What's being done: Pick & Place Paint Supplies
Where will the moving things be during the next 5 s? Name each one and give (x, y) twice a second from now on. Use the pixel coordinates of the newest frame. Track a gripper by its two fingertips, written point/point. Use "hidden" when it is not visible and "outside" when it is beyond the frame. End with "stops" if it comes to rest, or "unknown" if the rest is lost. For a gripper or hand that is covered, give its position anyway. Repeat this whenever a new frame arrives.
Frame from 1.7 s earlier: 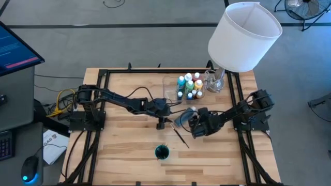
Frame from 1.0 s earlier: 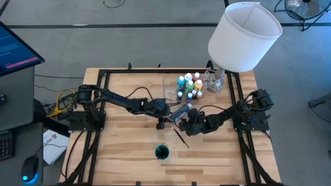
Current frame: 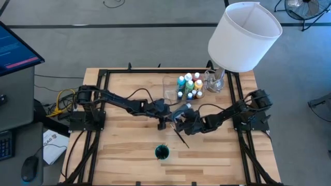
large gray paint bottle: (179, 112) (179, 111) (179, 110) (179, 110) (179, 111) (178, 112) (177, 112) (176, 110) (167, 108) (155, 113) (152, 117)
robot's left gripper: (171, 114)/(172, 119) (171, 114)/(172, 118) (170, 109)/(171, 114) (169, 109)/(170, 113) (169, 110)/(169, 115) (168, 111)/(168, 116) (168, 111)/(169, 115) (167, 111)/(168, 115) (160, 108)/(160, 112) (151, 115)/(149, 120) (149, 119)/(147, 123)
robot's right gripper: (176, 118)/(182, 115) (173, 120)/(178, 116) (173, 121)/(178, 117) (177, 122)/(182, 118) (178, 122)/(183, 118) (178, 122)/(183, 118) (178, 122)/(183, 118) (185, 121)/(190, 116) (187, 116)/(192, 111) (171, 111)/(176, 104) (161, 123)/(164, 113)

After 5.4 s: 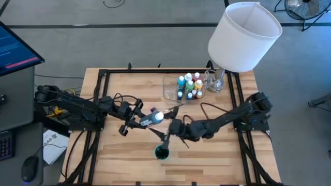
large gray paint bottle: (152, 119) (151, 120) (152, 122) (158, 125) (159, 123) (160, 125) (160, 126) (161, 127) (164, 114) (167, 102) (172, 92)
robot's left gripper: (149, 120)/(147, 124) (149, 120)/(147, 124) (151, 120)/(148, 125) (154, 111)/(152, 117) (152, 110)/(150, 117) (156, 115)/(152, 125) (166, 120)/(161, 129) (164, 123)/(161, 129) (164, 124)/(162, 127) (166, 108)/(166, 111) (177, 89)/(177, 92)
robot's right gripper: (149, 127)/(154, 115) (146, 129)/(150, 116) (148, 126)/(150, 120) (155, 125)/(158, 120) (157, 126)/(159, 121) (158, 126)/(161, 122) (158, 127)/(161, 123) (159, 129)/(161, 124) (159, 130)/(162, 123) (171, 131)/(177, 121) (176, 127)/(183, 118)

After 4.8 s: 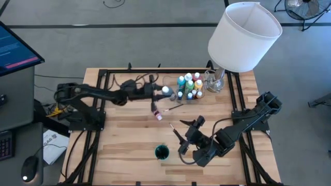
large gray paint bottle: (169, 94) (176, 88) (176, 90) (175, 89) (174, 88) (174, 87) (177, 88) (180, 88) stops
robot's left gripper: (169, 91)/(170, 94) (179, 82)/(180, 85) (178, 84)/(179, 86) (177, 82)/(178, 85) (175, 84)/(176, 86) (175, 82)/(176, 84) (178, 82)/(179, 85) (184, 84)/(184, 86) stops
robot's right gripper: (173, 130)/(180, 121) (189, 129)/(196, 120) (196, 123)/(203, 114) (186, 115)/(194, 108) (166, 131)/(169, 122) (170, 135)/(173, 125) (175, 133)/(177, 124) (179, 132)/(181, 123) stops

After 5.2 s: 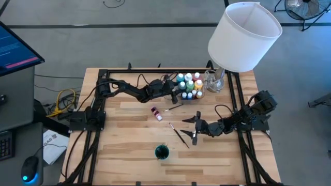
robot's left gripper: (182, 84)/(184, 88) (181, 83)/(183, 89) (181, 83)/(183, 89) (180, 83)/(182, 89) (175, 83)/(177, 89) (173, 81)/(175, 85) (174, 81)/(175, 84) (177, 81)/(178, 84) (175, 81)/(176, 84) (168, 83)/(169, 87) (163, 92)/(163, 96)

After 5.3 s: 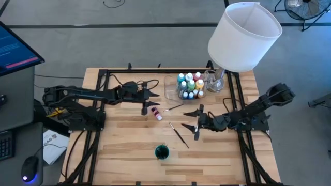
robot's left gripper: (159, 97)/(159, 101) (160, 98)/(160, 102) (160, 97)/(161, 102) (160, 106)/(160, 110) (161, 110)/(160, 114) stops
robot's right gripper: (181, 124)/(183, 115) (178, 131)/(179, 123) (174, 127)/(176, 120) (172, 126)/(174, 119) (171, 132)/(174, 125) (173, 135)/(176, 128) (176, 140)/(178, 131) (174, 149)/(174, 145) (172, 145)/(172, 144) stops

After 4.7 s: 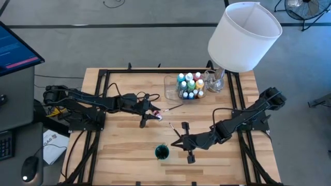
robot's right gripper: (171, 145)/(171, 145) (172, 139)/(172, 139) (174, 138)/(174, 138) (176, 133)/(176, 133) (178, 128)/(178, 128) (174, 130)/(174, 130) (172, 126)/(173, 125) (172, 126)/(174, 124) (169, 128)/(171, 125) (170, 127)/(172, 124) (170, 125)/(173, 123)

